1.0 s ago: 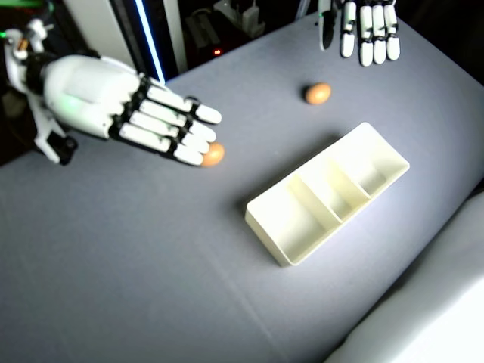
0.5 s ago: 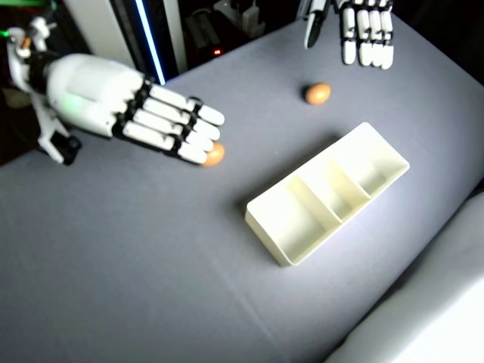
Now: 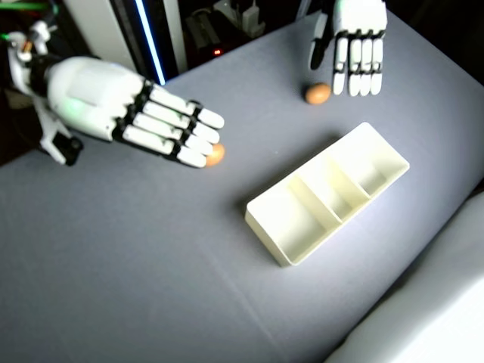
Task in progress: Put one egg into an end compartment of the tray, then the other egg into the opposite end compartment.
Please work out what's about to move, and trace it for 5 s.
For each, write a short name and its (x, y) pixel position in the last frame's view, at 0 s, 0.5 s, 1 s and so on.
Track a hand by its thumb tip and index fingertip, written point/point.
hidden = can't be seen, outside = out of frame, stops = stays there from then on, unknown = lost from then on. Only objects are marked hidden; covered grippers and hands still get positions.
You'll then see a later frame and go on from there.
brown egg: (318, 94) (318, 94) (336, 87) (354, 81) (377, 105) (375, 158) (364, 181) stops
left robot hand: (164, 104)/(222, 123) (163, 104)/(220, 126) (166, 104)/(217, 129) (168, 105)/(214, 132) (171, 106)/(214, 134) (173, 105)/(217, 131) (180, 117)/(224, 135) (196, 127)/(237, 140) (216, 131)/(252, 141) (236, 135)/(267, 142) (235, 128)/(271, 138)
right robot hand: (312, 68)/(337, 93) (305, 80)/(323, 115) (324, 79)/(342, 108) (343, 78)/(361, 100) (364, 103)/(384, 126) (358, 125)/(393, 155) (350, 97)/(397, 121) (352, 72)/(397, 90) (351, 65)/(393, 83) (351, 57)/(389, 76) (350, 53)/(389, 68)

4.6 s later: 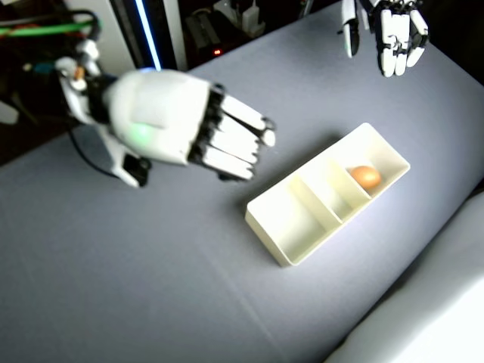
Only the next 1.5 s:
left robot hand: (240, 136)/(270, 142) (233, 126)/(272, 137) (226, 115)/(274, 132) (221, 107)/(275, 129)
right robot hand: (351, 56)/(388, 75) (350, 52)/(390, 66) (348, 48)/(392, 58) (347, 45)/(393, 51)

